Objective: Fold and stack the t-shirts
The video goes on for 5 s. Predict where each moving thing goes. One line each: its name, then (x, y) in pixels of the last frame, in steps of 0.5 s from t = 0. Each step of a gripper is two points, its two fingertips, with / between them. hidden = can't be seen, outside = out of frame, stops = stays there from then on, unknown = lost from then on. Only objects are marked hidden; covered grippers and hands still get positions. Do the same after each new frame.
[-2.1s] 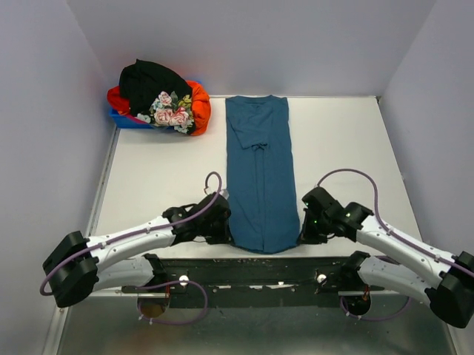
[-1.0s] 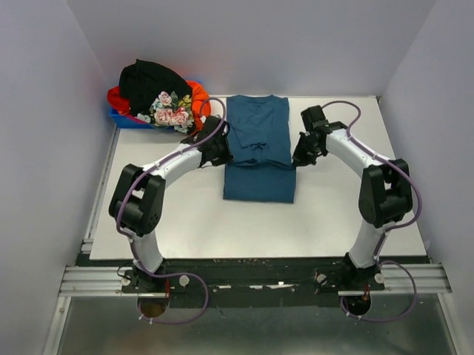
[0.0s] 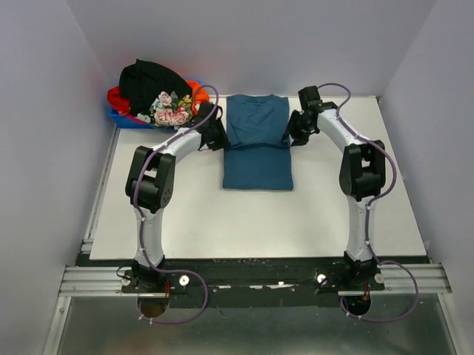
blue t-shirt: (258, 143) (258, 143) (258, 143) (258, 143) (258, 143) (258, 143) (258, 143) (260, 153) (264, 165) (265, 162) (263, 155)
robot's left gripper: (224, 146)/(230, 143) (218, 146)/(231, 140) (221, 180)/(228, 178) (221, 180)/(227, 178) (220, 184)/(226, 182) (221, 188)/(226, 186) (227, 185)/(227, 185) (225, 182)/(225, 182) (224, 186)/(224, 186) (226, 144)/(226, 144) (233, 124)/(233, 124)
robot's right gripper: (282, 141)/(291, 145) (291, 156)/(300, 161) (291, 186)/(297, 188) (291, 184)/(296, 186) (292, 188)/(292, 188) (292, 188)/(292, 188) (292, 188)/(292, 188) (298, 188)/(298, 188) (311, 190)/(311, 190) (308, 148)/(308, 148) (303, 129)/(304, 130)

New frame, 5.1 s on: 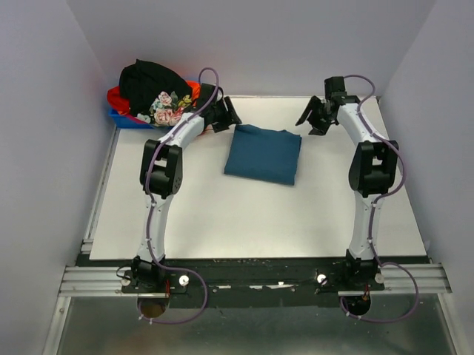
blue t-shirt: (263, 155) (263, 155) (263, 155) (263, 155) (252, 161) (234, 170) (224, 175) (224, 175) (224, 175) (224, 175) (208, 173)
robot's left gripper: (229, 127)/(240, 122) (229, 133)/(239, 129) (233, 131)/(240, 128) (229, 134)/(242, 129) (217, 152)/(229, 147) (189, 156)/(206, 148) (171, 164)/(188, 153) (172, 167)/(189, 157) (170, 169)/(187, 158) stops
robot's right gripper: (297, 125)/(308, 133) (298, 140)/(305, 145) (296, 142)/(300, 145) (296, 143)/(296, 143) (288, 152)/(288, 152) (270, 161)/(270, 161) (263, 165)/(272, 169) (257, 179)/(266, 184) (257, 175)/(269, 181) (256, 182)/(261, 185) (237, 182)/(238, 182)

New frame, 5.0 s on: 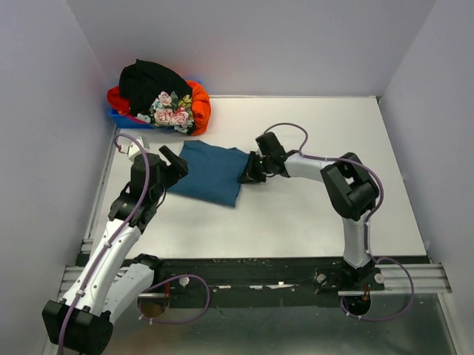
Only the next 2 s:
blue t-shirt: (208, 173) (165, 165) (160, 164) stops
robot's left gripper: (168, 172)/(185, 161) (155, 169)/(175, 159) (144, 157)/(168, 150) (148, 153)/(171, 156) (169, 162)/(191, 160)
robot's right gripper: (238, 182)/(239, 182) (190, 171)/(192, 172) (186, 169)/(199, 173) (203, 170)/(219, 171) (238, 187)/(253, 183)

